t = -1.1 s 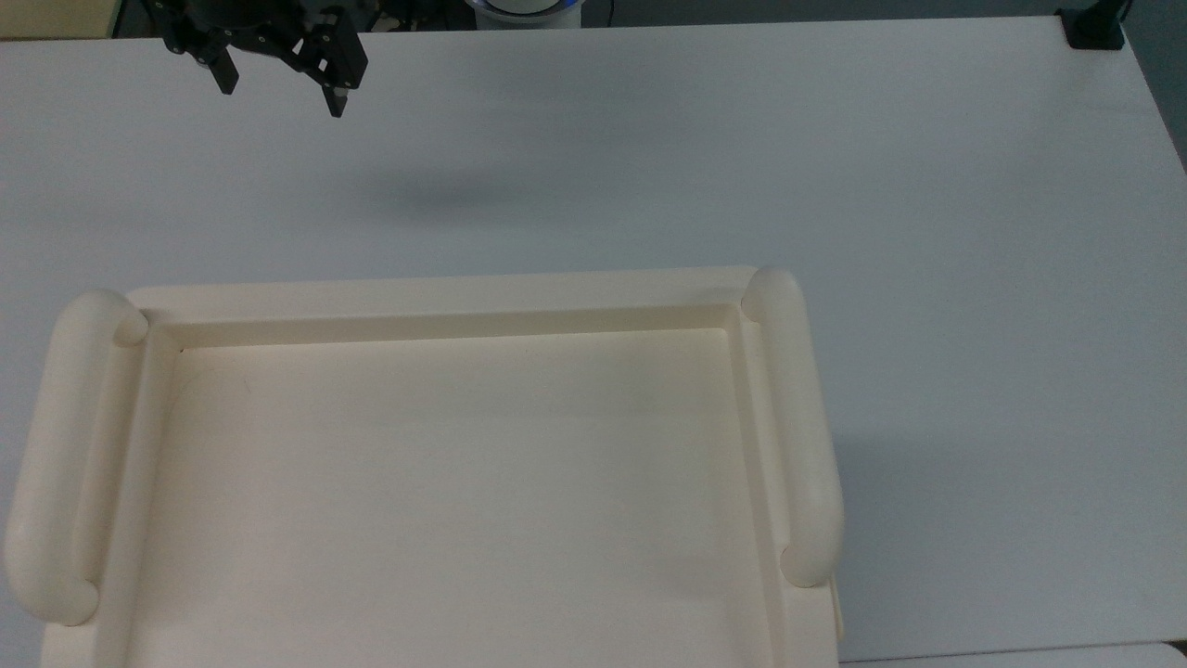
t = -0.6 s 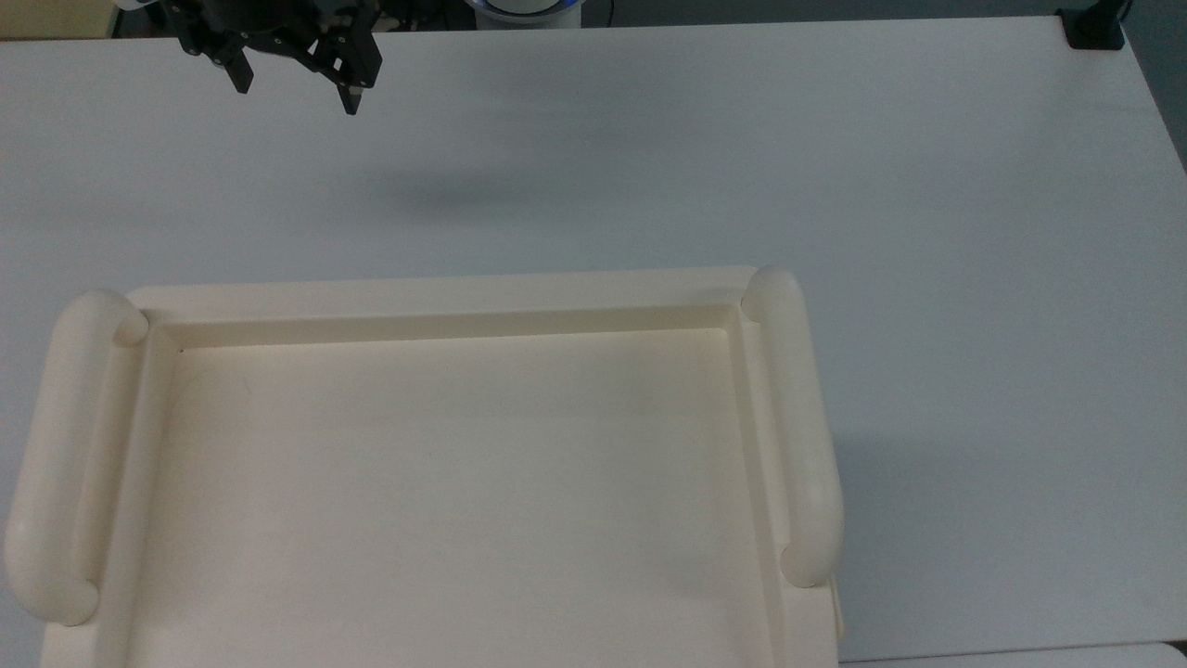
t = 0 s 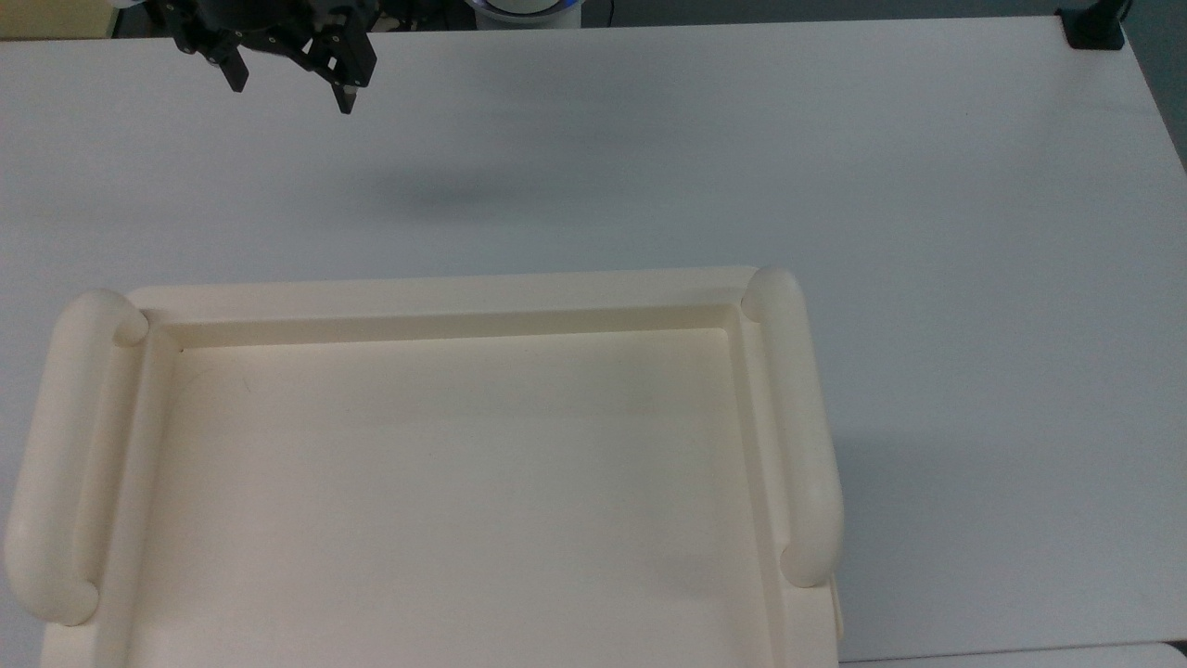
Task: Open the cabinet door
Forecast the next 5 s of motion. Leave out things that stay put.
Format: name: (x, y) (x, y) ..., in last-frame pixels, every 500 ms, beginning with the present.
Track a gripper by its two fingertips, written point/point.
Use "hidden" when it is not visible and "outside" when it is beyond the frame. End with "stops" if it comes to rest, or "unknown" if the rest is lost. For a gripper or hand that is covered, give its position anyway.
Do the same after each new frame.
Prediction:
gripper: (252, 93)/(349, 114) (319, 109)/(422, 117) (382, 161)/(501, 167) (437, 237)/(564, 248) (502, 277)/(629, 284) (570, 277)/(684, 284) (573, 318)/(676, 330) (596, 344)/(685, 354) (645, 351)/(666, 354) (645, 351)/(666, 353) (637, 313)/(657, 316)

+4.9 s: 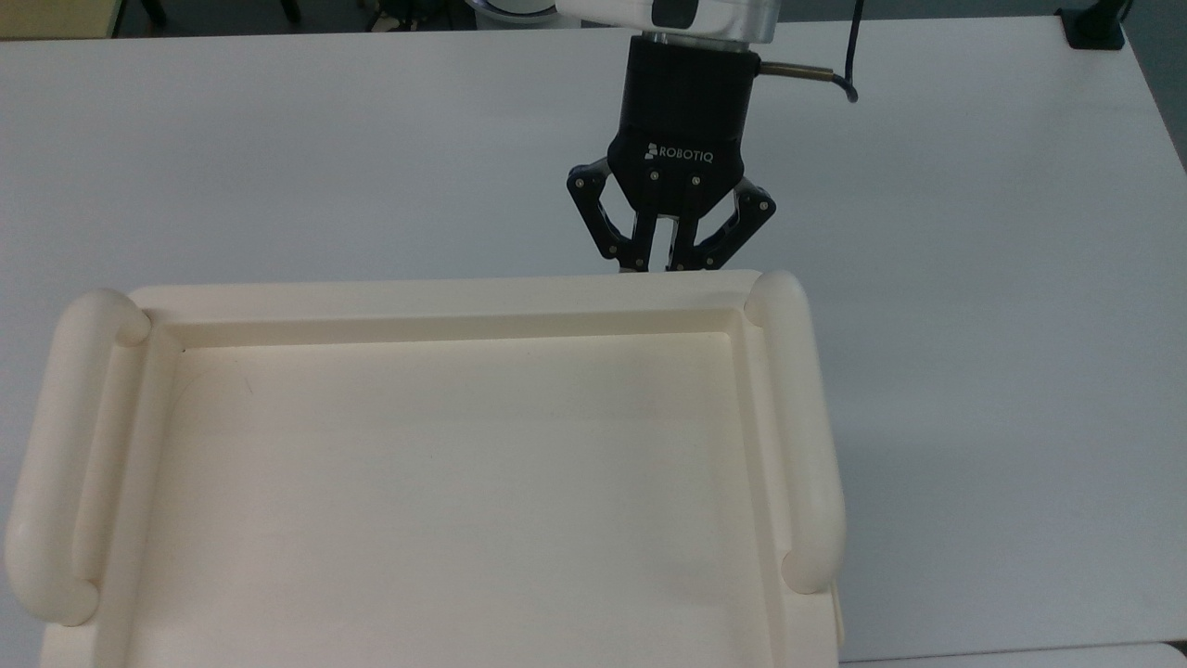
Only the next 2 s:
cream cabinet door: hidden (465, 321) (402, 246) (348, 228) (301, 221)
gripper: (639, 322)/(660, 325) (610, 243)/(630, 245) (435, 63)/(522, 66) outside/(435, 2) (272, 9)/(379, 16)

